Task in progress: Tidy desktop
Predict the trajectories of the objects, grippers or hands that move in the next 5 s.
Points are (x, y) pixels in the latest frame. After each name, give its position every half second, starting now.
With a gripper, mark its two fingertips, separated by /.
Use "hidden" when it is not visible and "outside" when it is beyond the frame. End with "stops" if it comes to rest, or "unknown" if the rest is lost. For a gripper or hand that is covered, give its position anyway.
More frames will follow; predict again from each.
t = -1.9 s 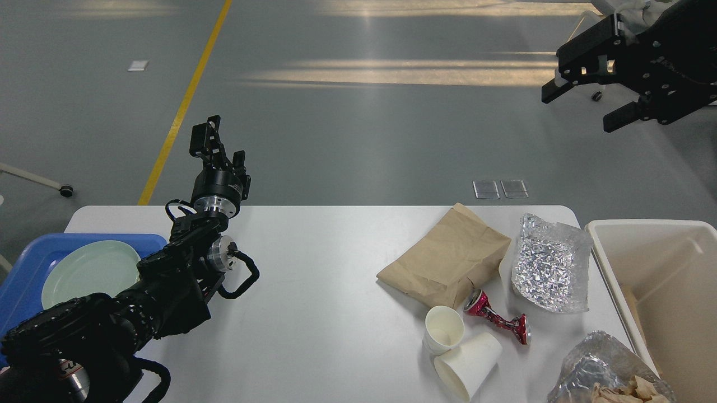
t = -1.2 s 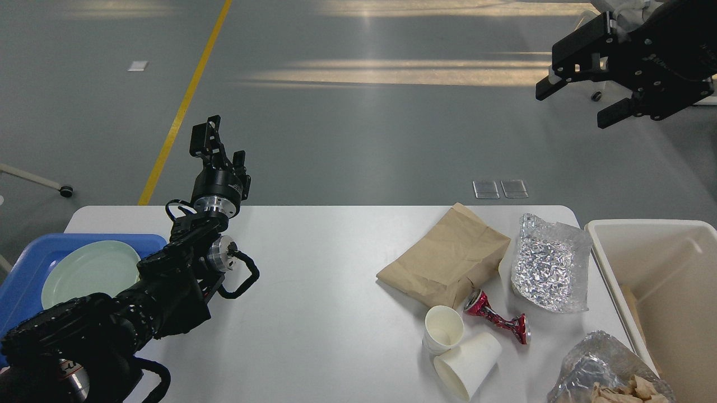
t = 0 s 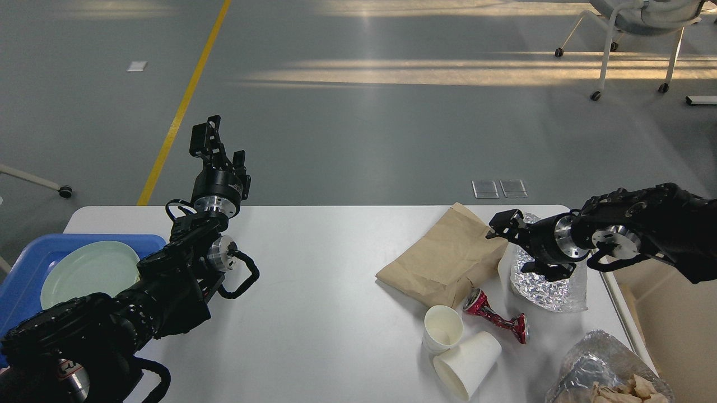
brown paper bag: (447, 260) (447, 260) (445, 245) (438, 205) (432, 166) (434, 73) (467, 59) (572, 178) (608, 234) (644, 289) (636, 311)
robot's right gripper: (485, 236)/(517, 267) (451, 243)/(477, 274) (460, 262)/(460, 262) (460, 258)/(460, 258) (455, 176)/(455, 176) outside outside (607, 170)/(607, 170) (703, 201)/(703, 201) (703, 221)/outside (656, 204)/(716, 206)

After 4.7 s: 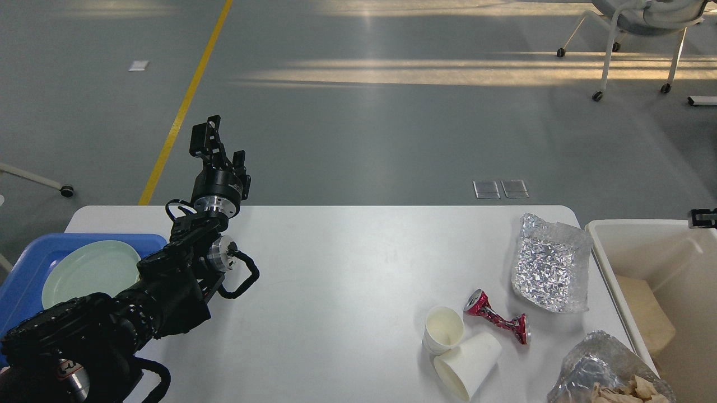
brown paper bag: (641, 315) (633, 308) stops
foil tray with crumpled brown paper: (609, 378) (609, 378) (609, 378) (609, 378) (609, 378) (609, 378) (609, 378) (608, 378) (598, 377) (584, 373) (569, 351)
robot's right gripper: (698, 220)/outside (616, 201)/(674, 207) (573, 57)/(631, 79) (575, 101)/(631, 120) (612, 260)/(670, 261) (616, 320)/(667, 313) (599, 350)/(641, 340) (615, 353)/(640, 347) (604, 354)/(604, 354) (598, 352)/(598, 352) (602, 318)/(602, 318)

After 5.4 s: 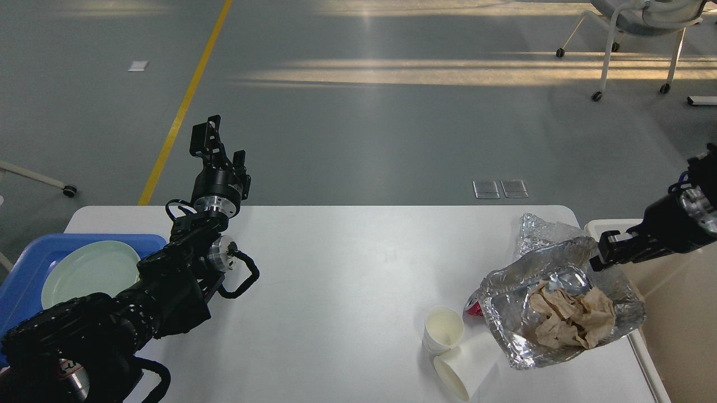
foil tray with crumpled brown paper: (558, 302) (533, 216) (494, 135) (527, 169) (590, 218) (653, 259) (676, 284) (667, 318) stops
robot's right gripper: (593, 266)/(593, 266) (570, 169)/(570, 169) (524, 58)/(524, 58) (584, 140)/(584, 140) (637, 210)/(637, 210) outside outside outside (618, 147)/(665, 168) (561, 47)/(597, 88) (554, 205)/(595, 231)

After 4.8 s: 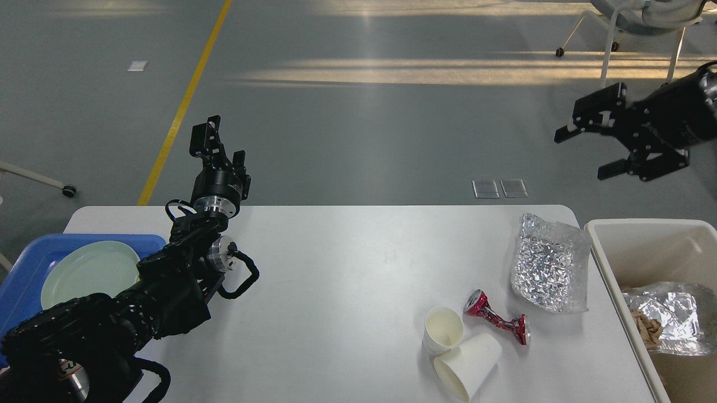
crinkled foil sheet: (551, 264) (551, 264) (551, 264) (551, 264) (551, 264) (540, 257) (541, 179) (538, 107) hidden (576, 98) (603, 223)
robot's right gripper: (554, 156)/(594, 187) (553, 246)/(595, 266) (571, 282)/(610, 294) (562, 293)/(595, 304) (573, 308)/(576, 309) (565, 296)/(565, 296) (576, 218)/(576, 218) (602, 48)/(602, 48) outside (614, 168)/(614, 168) (697, 245)/(701, 246)

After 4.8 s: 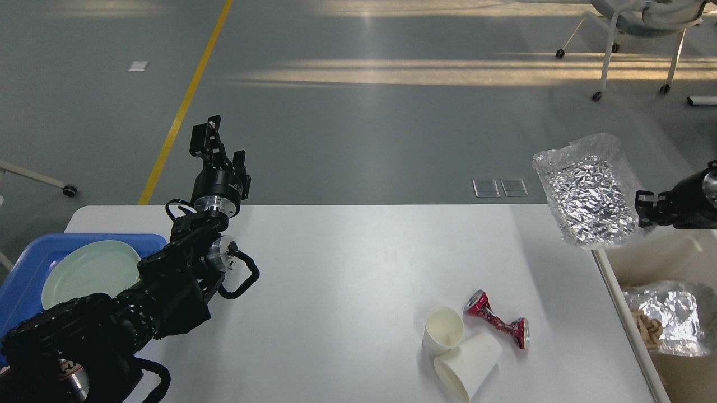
crinkled foil sheet: (590, 193) (623, 274) (649, 341) (655, 358) (661, 375) stops
robot's right gripper: (650, 227)/(652, 228) outside (674, 241)/outside (561, 190)/(603, 213) (529, 139)/(579, 169) (519, 181)/(572, 204) (514, 260)/(562, 275) (501, 310)/(546, 322) (512, 318)/(537, 324) (518, 327)/(528, 329) (522, 327)/(522, 327)

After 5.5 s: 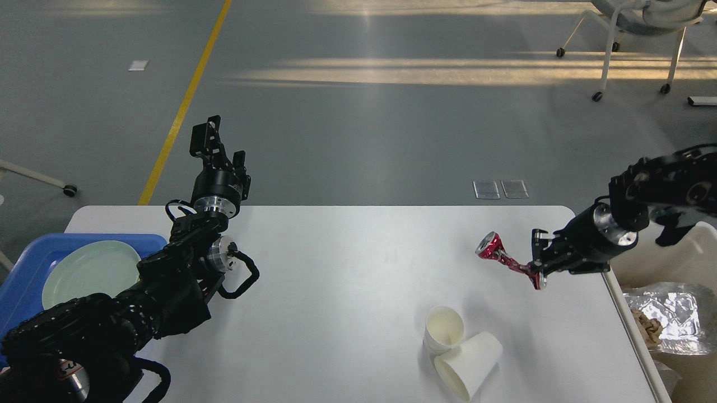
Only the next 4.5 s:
crushed red can: (510, 260) (552, 86) (576, 39) (609, 136) (660, 254) (667, 303) (646, 323) stops
robot's right gripper: (536, 266)/(536, 266) (576, 66)/(576, 66) outside (635, 174)/(635, 174) (711, 264)/outside (702, 265)/outside (637, 233)/(690, 248) (573, 130)/(623, 153) outside/(567, 18) (492, 164)/(542, 183)

